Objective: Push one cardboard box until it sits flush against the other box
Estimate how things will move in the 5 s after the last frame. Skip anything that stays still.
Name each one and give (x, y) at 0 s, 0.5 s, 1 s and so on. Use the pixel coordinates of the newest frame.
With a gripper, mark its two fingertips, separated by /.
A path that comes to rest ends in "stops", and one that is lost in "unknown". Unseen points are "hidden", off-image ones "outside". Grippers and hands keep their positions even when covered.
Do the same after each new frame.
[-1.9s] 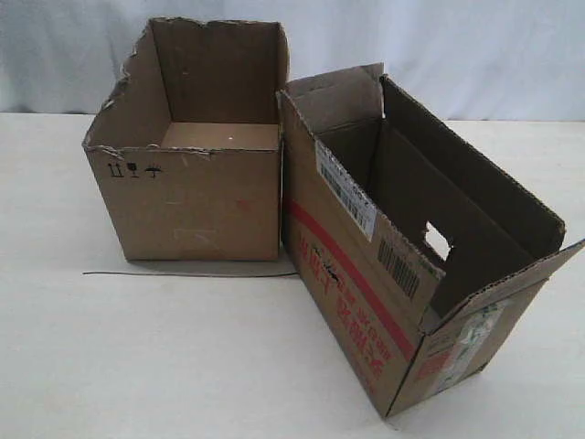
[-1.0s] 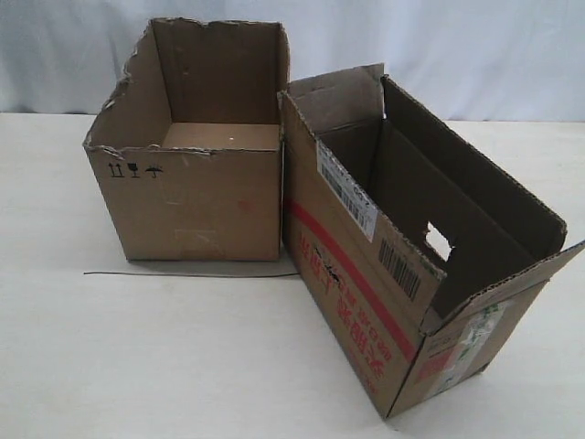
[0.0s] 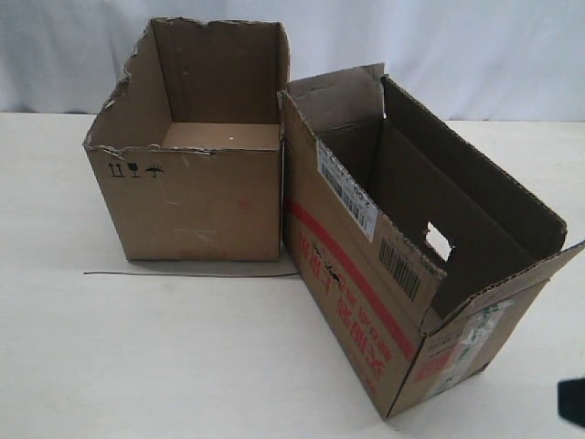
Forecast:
red-printed cardboard box: (413, 236) (413, 236) (413, 236) (412, 234) (412, 233) (400, 225) (385, 214) (390, 217) (390, 206) (386, 190) (379, 175)
robot's right gripper: (576, 383)/(581, 383) outside (546, 393)/(550, 392) outside (430, 372)/(435, 369) (361, 343)/(366, 340) (346, 316)/(351, 313) (381, 373)/(386, 370) (369, 325)/(374, 322) (361, 286)/(365, 283) (355, 241)/(359, 238)

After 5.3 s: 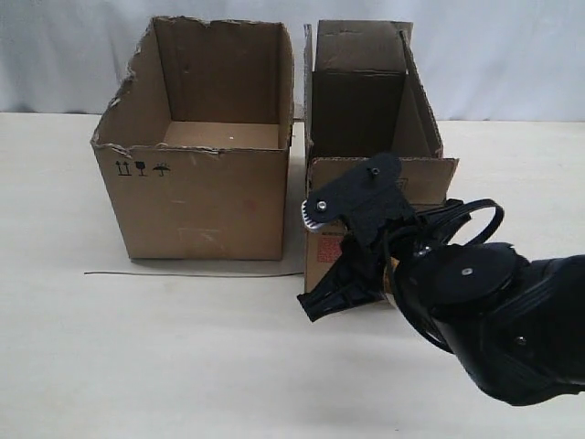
red-printed cardboard box: (375, 166) (376, 154) (380, 141) (371, 137) (371, 137) (371, 137) (371, 137) (370, 137) (360, 136) (356, 136) (354, 136)
robot's right gripper: (349, 242)/(353, 239) (358, 214)/(362, 212) (372, 196)/(376, 194) (356, 185)/(360, 183) (447, 81)/(453, 80) outside (546, 183)/(549, 185) (442, 190)/(444, 192) (403, 177)/(404, 179) (391, 175)/(393, 177) (391, 170)/(393, 172)

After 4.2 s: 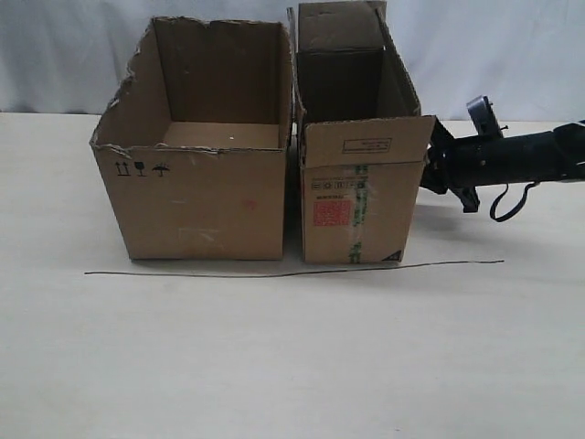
robot's right gripper: (400, 175)/(402, 177) (391, 174)/(393, 177) (397, 167)/(399, 169) (530, 104)/(533, 105) (518, 200)/(522, 201) (427, 255)/(432, 253) (388, 294)/(392, 292) (389, 291)/(393, 289) (435, 209)/(440, 206) outside outside

